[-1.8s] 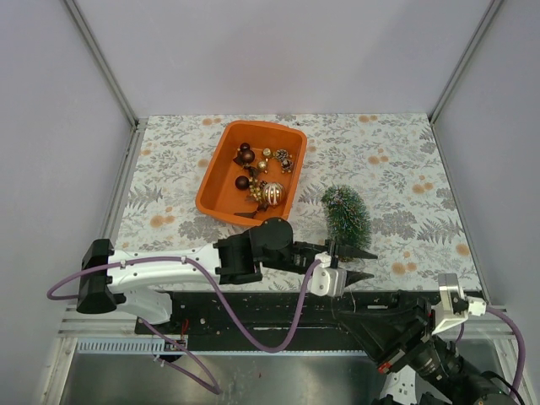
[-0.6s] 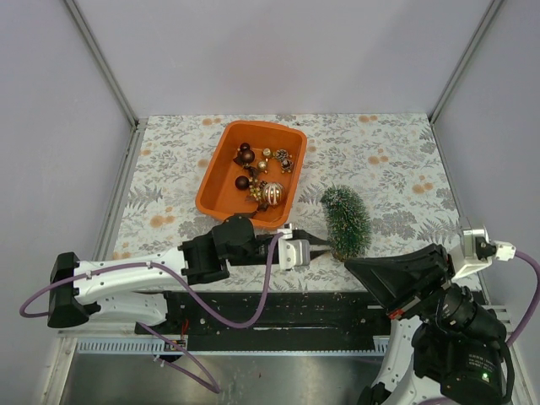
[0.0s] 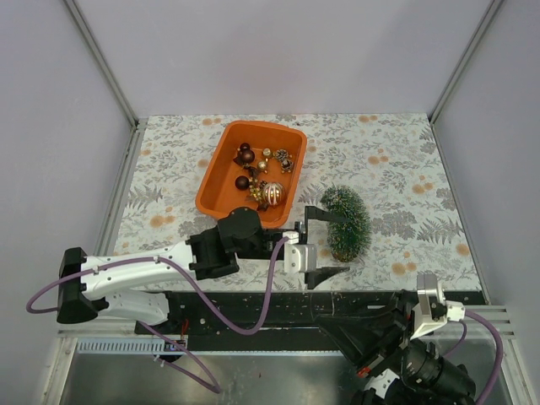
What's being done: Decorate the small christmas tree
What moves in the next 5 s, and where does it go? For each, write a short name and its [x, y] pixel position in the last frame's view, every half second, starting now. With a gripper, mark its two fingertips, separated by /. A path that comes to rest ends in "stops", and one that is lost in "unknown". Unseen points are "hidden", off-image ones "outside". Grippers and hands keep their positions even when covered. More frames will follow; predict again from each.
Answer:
thin wire string lights: [335, 248] [335, 248] [334, 245] [334, 242] [332, 240] [332, 240] [330, 236] stops
robot's left gripper: [351, 222]/[350, 268] [336, 239]/[330, 282] [259, 185]/[275, 222] [263, 185]/[263, 185] [243, 200]/[249, 238] [264, 232]/[264, 252] [276, 242]/[270, 264] [284, 242]/[281, 264] [286, 235]/[287, 255] stops
robot's right gripper: [320, 315]/[320, 315] [322, 306]/[322, 306] [326, 278]/[326, 278] [320, 277]/[320, 277] [312, 266]/[312, 266] [306, 263]/[306, 263] [301, 252]/[301, 252] [294, 249]/[294, 249] [293, 247]/[293, 247] [304, 248]/[304, 248] [295, 257]/[295, 257]

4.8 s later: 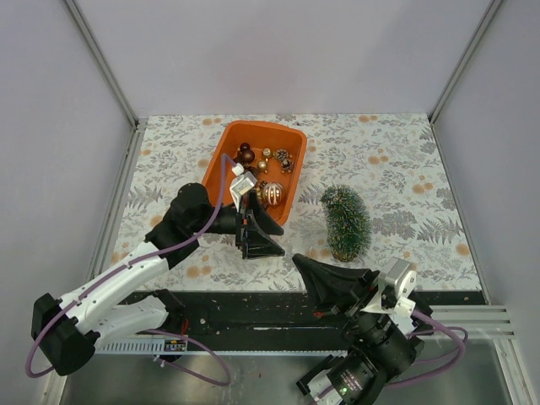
thin wire string lights: [329, 235] [328, 236] [327, 236] [326, 235] [326, 234] [315, 220] [308, 209] [304, 202] [305, 200] [307, 201] [310, 201]
robot's left gripper: [284, 232]/[285, 251] [291, 239]/[286, 261] [295, 241]/[289, 263] [294, 246]/[289, 259] [290, 249]/[290, 249] [262, 187]/[262, 187] [231, 159]/[231, 159] [228, 99]/[228, 99] [241, 115]/[241, 115] [247, 127]/[247, 127] [264, 126]/[264, 126]
robot's right gripper: [299, 254]/[299, 254] [293, 258]/[293, 258] [287, 262]/[287, 262] [286, 262]/[286, 262] [285, 262]/[285, 262] [278, 269]/[303, 257] [287, 278]/[305, 273] [309, 245]/[330, 240] [375, 131]/[401, 149] outside outside

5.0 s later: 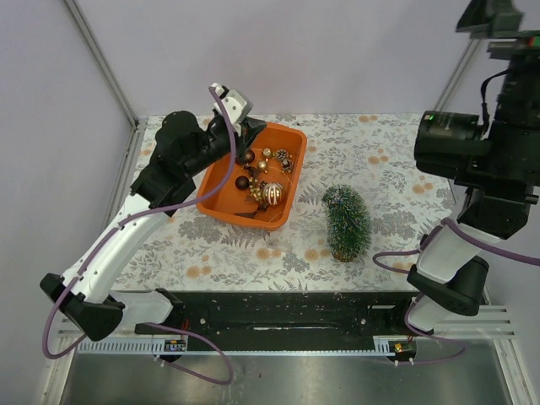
robot's left gripper: [265, 123]/[265, 123] [278, 116]/[278, 116] [284, 121]/[284, 121] [285, 126]/[285, 126] [291, 132]/[291, 132] [290, 131]/[290, 131] [290, 130]/[290, 130] [289, 134]/[289, 135] stops
robot's right gripper: outside [293, 34]/outside [272, 44]/outside [441, 58]/[518, 16] [445, 82]/[518, 47] [342, 185]/[390, 130] [423, 103]/[484, 80] [519, 99]/outside [388, 155]/[381, 159] [420, 180]/[420, 191] [350, 257]/[340, 255]

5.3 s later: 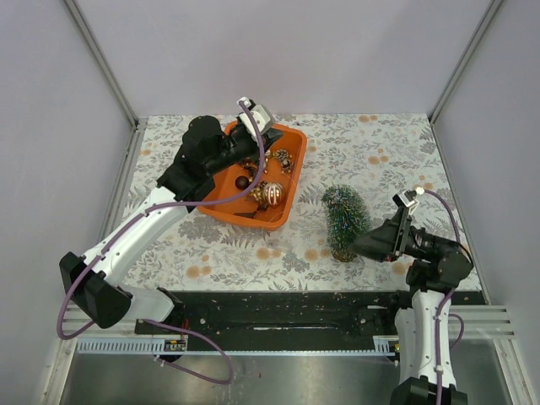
thin wire string lights: [316, 201] [314, 200] [313, 201] [313, 200] [318, 197] [331, 193] [337, 195] [337, 195] [340, 196] [353, 202] [355, 214]
robot's left gripper: [282, 133]/[282, 133] [276, 130]/[276, 130] [266, 125]/[266, 125] [267, 121]/[267, 121] [284, 113]/[285, 113] [336, 111]/[336, 112] [347, 122]/[347, 122] [343, 118]/[346, 137] [301, 124]/[302, 153] [324, 160]/[316, 191] [329, 177]/[323, 197]
robot's right gripper: [355, 239]/[348, 246] [363, 202]/[355, 214] [365, 139]/[370, 148] [396, 157]/[407, 177] [405, 128]/[420, 141] [340, 129]/[355, 125] [318, 136]/[330, 125] [331, 126]/[331, 126] [343, 127]/[343, 127] [395, 131]/[395, 131] [409, 175]/[409, 175]

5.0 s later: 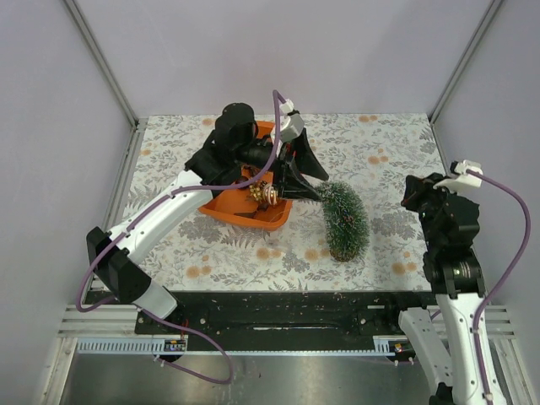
small green christmas tree: [346, 220] [358, 224] [360, 220] [366, 216] stops
thin wire string lights: [355, 215] [351, 225] [351, 222] [354, 220] stops
robot's left gripper: [329, 178]/[323, 197] [330, 187]/[329, 193] [336, 182]/[336, 183] [343, 171]/[343, 173] [345, 172]/[345, 173] [343, 171]/[343, 172] [338, 168]/[340, 174] [336, 168]/[339, 178] [317, 166]/[325, 196] [309, 209]/[309, 243] [324, 222]/[322, 259]
robot's right gripper: [409, 177]/[409, 177] [385, 209]/[385, 209] [373, 208]/[374, 207] [367, 207]/[369, 206] [353, 213]/[362, 210] [369, 204]/[380, 194] [416, 188]/[441, 192] [418, 215]/[427, 218] [429, 210]/[445, 216] [420, 216]/[433, 221] [419, 221]/[421, 222]

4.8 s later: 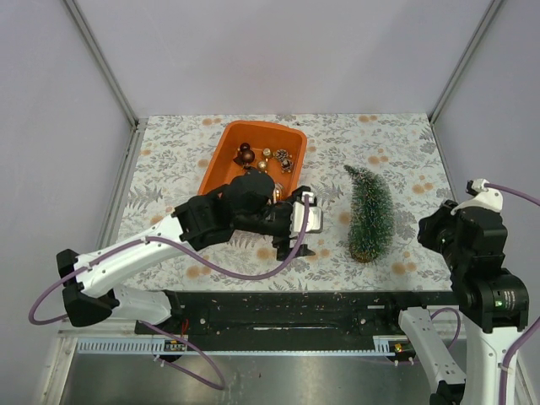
robot's left gripper: [317, 217]/[316, 253] [340, 230]/[339, 268] [345, 233]/[345, 270] [345, 234]/[346, 271] [343, 233]/[344, 269] [347, 240]/[348, 277] [353, 233]/[359, 266] [358, 240]/[359, 242] [340, 227]/[340, 227] [324, 211]/[324, 211] [301, 202]/[301, 202]
robot's right gripper: [421, 220]/[424, 221] [408, 227]/[408, 227] [422, 216]/[436, 222] [416, 223]/[432, 232] [414, 227]/[414, 227] [381, 225]/[381, 225] [373, 224]/[373, 224] [371, 227]/[371, 227] [372, 221]/[377, 230] [389, 182]/[411, 190] [363, 166]/[388, 165]

